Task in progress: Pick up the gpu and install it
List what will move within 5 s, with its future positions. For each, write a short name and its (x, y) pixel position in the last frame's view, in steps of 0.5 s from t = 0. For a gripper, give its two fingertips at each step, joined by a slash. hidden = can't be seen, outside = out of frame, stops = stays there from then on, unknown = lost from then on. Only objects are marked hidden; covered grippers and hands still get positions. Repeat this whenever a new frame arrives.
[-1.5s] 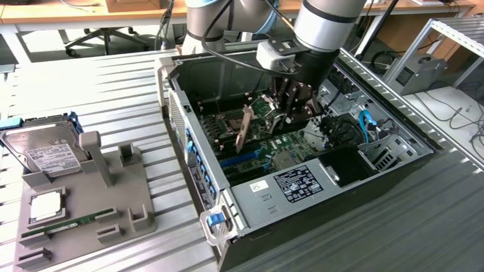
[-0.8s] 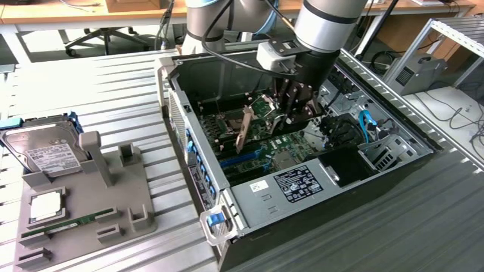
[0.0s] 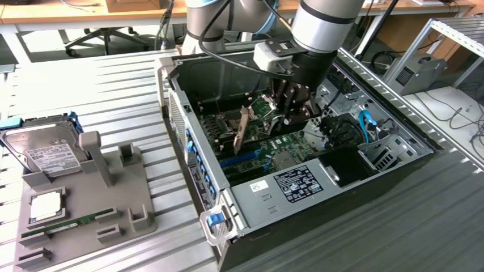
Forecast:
graphics card with metal bracket: (275, 124) (274, 124) (273, 124) (273, 125) (272, 125) (272, 126) (272, 127) (272, 129) (271, 131) stops
gripper: (277, 121)/(282, 127) (277, 121)/(281, 128) (277, 121)/(281, 127) (278, 118)/(282, 124) (276, 121)/(280, 127) (276, 121)/(280, 128) (276, 123)/(280, 130) (276, 124)/(279, 130) (274, 129)/(278, 135) stops

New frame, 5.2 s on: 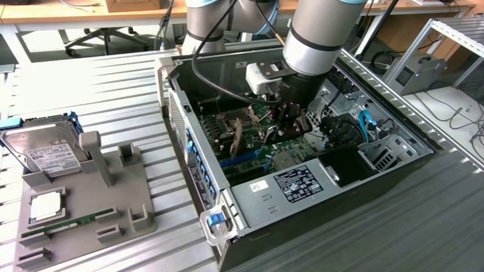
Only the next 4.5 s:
graphics card with metal bracket: (270, 134) (270, 134) (269, 135) (268, 135) (268, 136) (267, 136) (264, 138) stops

